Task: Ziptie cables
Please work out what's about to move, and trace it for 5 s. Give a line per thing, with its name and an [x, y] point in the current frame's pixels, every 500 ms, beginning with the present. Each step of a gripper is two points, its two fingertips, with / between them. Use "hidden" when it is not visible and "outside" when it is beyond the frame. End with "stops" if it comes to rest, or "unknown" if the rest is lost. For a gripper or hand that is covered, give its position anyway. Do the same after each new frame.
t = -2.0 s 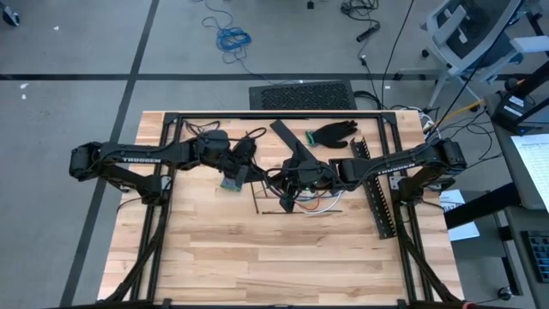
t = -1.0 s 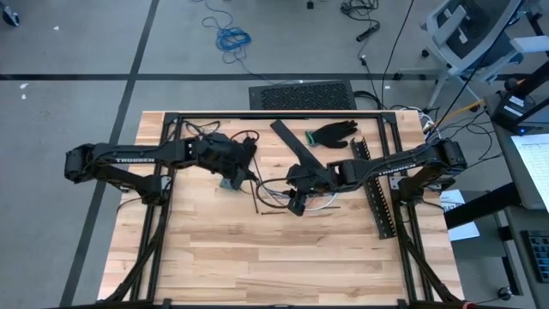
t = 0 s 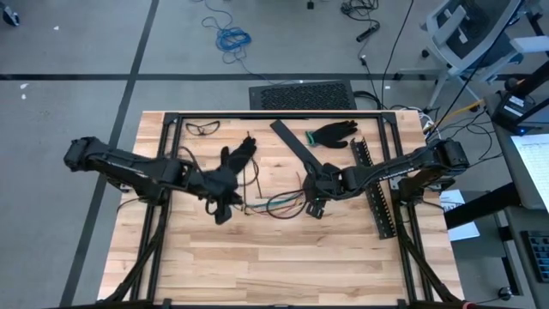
black zip tie: [246, 187] [232, 210] [227, 219] stops
robot's left gripper: [242, 200]/[242, 202] [242, 230]/[242, 232] [245, 242]/[248, 252] [231, 255]/[235, 266] [217, 223]/[228, 226] [222, 221]/[227, 220] [219, 218]/[226, 216] [227, 219]/[236, 220] [231, 208]/[230, 222] [236, 219]/[229, 231] [241, 226]/[233, 235]
robot's right gripper: [309, 195]/[313, 187] [311, 192]/[314, 184] [311, 186]/[315, 178] [302, 191]/[305, 183] [287, 183]/[289, 176] [290, 180]/[294, 174] [272, 186]/[276, 181] [281, 170]/[284, 163] [295, 165]/[297, 157] [297, 166]/[299, 159] [296, 171]/[298, 163]

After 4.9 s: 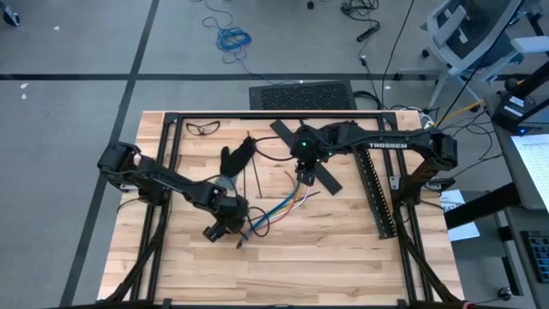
multicolored cable bundle: [276, 210] [276, 210] [281, 209] [291, 209] stops
black zip tie: [228, 219] [230, 218] [240, 203] [250, 191] stops
black zip tie: [284, 206] [285, 206] [287, 203] [294, 203] stops
robot's left gripper: [239, 224]/[230, 234] [242, 232]/[242, 232] [245, 218]/[245, 218] [257, 206]/[257, 206] [242, 194]/[242, 194] [248, 192]/[249, 196] [250, 193]/[258, 197] [247, 187]/[257, 189] [250, 180]/[259, 182] [253, 189]/[259, 190] [251, 194]/[257, 195]
robot's right gripper: [296, 170]/[298, 162] [297, 170]/[300, 163] [307, 170]/[310, 162] [298, 176]/[301, 172] [299, 184]/[302, 181] [301, 188]/[304, 184] [303, 195]/[306, 190] [303, 195]/[306, 189] stops

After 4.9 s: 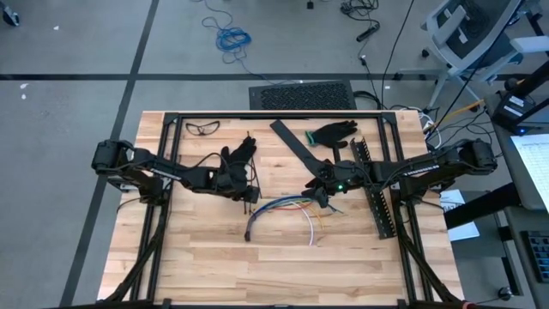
black zip tie: [251, 189] [254, 183] [256, 177] [262, 167] [264, 169] [265, 169] [263, 167] [259, 163] [256, 154] [253, 152] [253, 156]
black zip tie: [294, 203] [295, 201] [295, 200] [300, 200] [300, 201] [300, 201] [301, 200] stops
robot's left gripper: [251, 193]/[257, 195] [251, 194]/[254, 195] [262, 181]/[262, 181] [271, 176]/[271, 176] [272, 176]/[272, 176] [273, 176]/[273, 176] [273, 177]/[273, 177] [270, 173]/[270, 173] [271, 156]/[271, 156] [258, 144]/[258, 144] [253, 141]/[253, 141]
robot's right gripper: [302, 192]/[305, 186] [302, 190]/[305, 185] [300, 192]/[302, 186] [281, 179]/[285, 175] [262, 192]/[265, 186] [258, 190]/[262, 184] [261, 187]/[261, 186] [261, 185]/[261, 185] [262, 186]/[262, 186] [261, 185]/[261, 185] [263, 190]/[263, 190]

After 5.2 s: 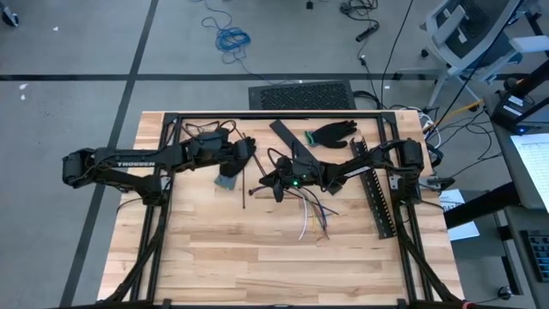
black zip tie: [253, 157] [255, 158] [272, 172] [274, 172] [269, 173] stops
black zip tie: [305, 198] [306, 200] [314, 205] stops
black slotted cable duct: [374, 188] [374, 188] [374, 188] [374, 188] [374, 188] [374, 188] [374, 188] [374, 188] [373, 188] [353, 160] [325, 216]
robot's left gripper: [252, 140]/[252, 140] [251, 138]/[251, 138] [251, 111]/[253, 111] [249, 113]/[252, 113] [245, 142]/[250, 145] [237, 187]/[242, 191] [237, 183]/[242, 186] [237, 182]/[242, 186] [238, 182]/[243, 185] [235, 155]/[240, 159] [202, 129]/[207, 132]
robot's right gripper: [263, 192]/[263, 192] [262, 195]/[262, 195] [267, 205]/[268, 203] [264, 204]/[268, 196] [291, 162]/[297, 150] [331, 187]/[336, 173] [353, 167]/[368, 160] [352, 169]/[367, 165] [357, 168]/[358, 167] [330, 145]/[330, 145] [300, 218]/[300, 218]

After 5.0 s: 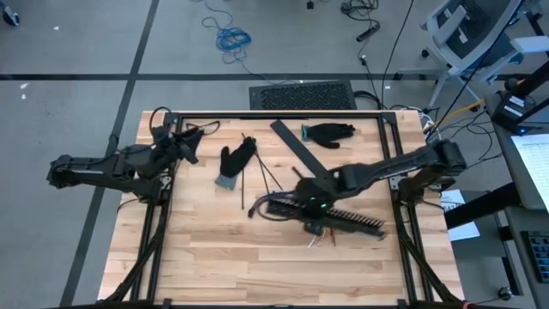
multicolored cable bundle: [298, 207] [298, 207] [300, 207] [309, 207] [320, 208] [322, 210] [318, 205] stops
black zip tie: [269, 173] [269, 173] [268, 172] [267, 173] [268, 181] [269, 183] [280, 166] [283, 162] stops
black zip tie: [312, 203] [312, 203] [314, 204] [321, 205] [328, 204] stops
black slotted cable duct: [325, 216] [287, 210] [257, 195] [277, 223] [288, 234] [295, 245] [285, 225] [283, 226] [281, 228] stops
robot's right gripper: [300, 218]/[300, 218] [271, 217]/[271, 217] [235, 198]/[235, 198] [255, 232]/[255, 232] [266, 241]/[266, 240] [272, 259]/[272, 259] [260, 233]/[260, 233] [260, 234]/[260, 234] [255, 231]/[255, 231] [253, 233]/[254, 231] [247, 235]/[248, 226]

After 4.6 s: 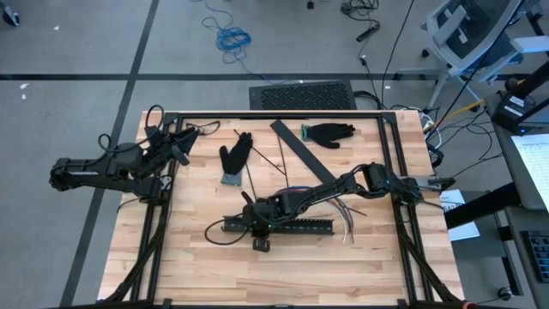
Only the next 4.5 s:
black zip tie: [283, 162] [283, 162] [283, 162] [283, 162] [283, 162] [283, 162] [283, 162] [286, 164] [292, 167] [296, 162]
robot's left gripper: [198, 129]/[202, 132] [198, 129]/[202, 132] [234, 161]/[238, 165] [260, 181]/[264, 185] [273, 183]/[280, 188] [271, 196]/[278, 201] [269, 200]/[275, 205] [267, 202]/[272, 207] [273, 199]/[273, 200] [273, 184]/[273, 184]
robot's right gripper: [252, 234]/[252, 230] [244, 227]/[245, 217] [316, 187]/[316, 176] [345, 185]/[350, 175] [351, 184]/[354, 174] [351, 182]/[354, 172] [351, 182]/[354, 172] [350, 182]/[354, 173] [337, 182]/[340, 173] [328, 181]/[331, 172]

